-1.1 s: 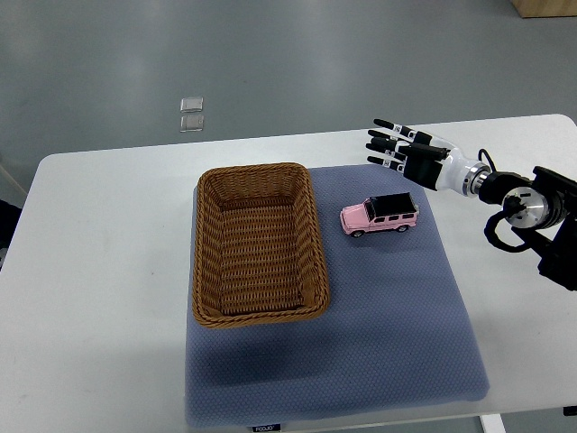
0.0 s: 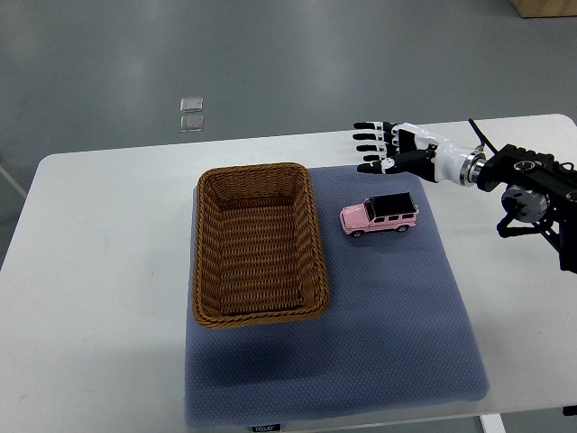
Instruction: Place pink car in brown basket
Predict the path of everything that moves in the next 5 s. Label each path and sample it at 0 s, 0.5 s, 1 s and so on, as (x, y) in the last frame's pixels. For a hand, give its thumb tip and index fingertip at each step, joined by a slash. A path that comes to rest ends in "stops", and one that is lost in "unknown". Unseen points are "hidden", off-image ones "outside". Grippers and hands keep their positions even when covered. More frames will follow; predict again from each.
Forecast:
pink toy car: (380, 215) (380, 215) (379, 214) (376, 211) (373, 208) (333, 193) (262, 221) (240, 233) (248, 235) stops
black and white robot hand: (358, 169)/(354, 125) (375, 207)/(352, 162) (385, 229)/(353, 185) (384, 226)/(359, 187) (383, 224)/(365, 188) (348, 207)/(327, 172) (284, 230)/(254, 197) (260, 234)/(225, 195) (272, 210)/(243, 166) (322, 146)/(318, 115) (361, 130)/(360, 110)

